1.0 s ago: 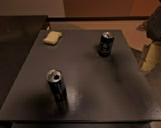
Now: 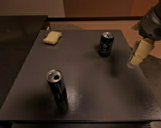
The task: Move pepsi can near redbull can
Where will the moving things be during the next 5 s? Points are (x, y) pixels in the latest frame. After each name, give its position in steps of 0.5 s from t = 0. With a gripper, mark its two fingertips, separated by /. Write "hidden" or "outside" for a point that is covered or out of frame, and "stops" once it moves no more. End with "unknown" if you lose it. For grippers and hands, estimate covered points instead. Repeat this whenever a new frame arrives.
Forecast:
dark blue Pepsi can: (106, 45) (106, 45) (106, 45) (106, 45) (106, 45) (106, 43) (106, 43) (103, 44) (98, 48) (94, 56) (90, 64)
robot gripper with beige padded fingers: (131, 66)/(133, 28) (123, 60)/(125, 30) (114, 55)/(117, 32) (107, 51)/(110, 33) (104, 48)/(107, 32) (104, 46)/(105, 37) (104, 45)/(105, 37) (102, 47)/(103, 37) (98, 52)/(99, 40) (94, 60)/(94, 46) (89, 69)/(90, 52)

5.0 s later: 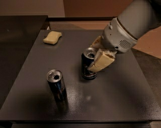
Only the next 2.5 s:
dark blue Pepsi can: (90, 64) (88, 68) (85, 74) (83, 78) (81, 81) (81, 84)
robot gripper with beige padded fingers: (89, 69)/(90, 52) (88, 74)/(89, 56) (85, 80)/(85, 61) (82, 84)/(82, 66) (80, 87)/(81, 69) (85, 99)/(80, 60)

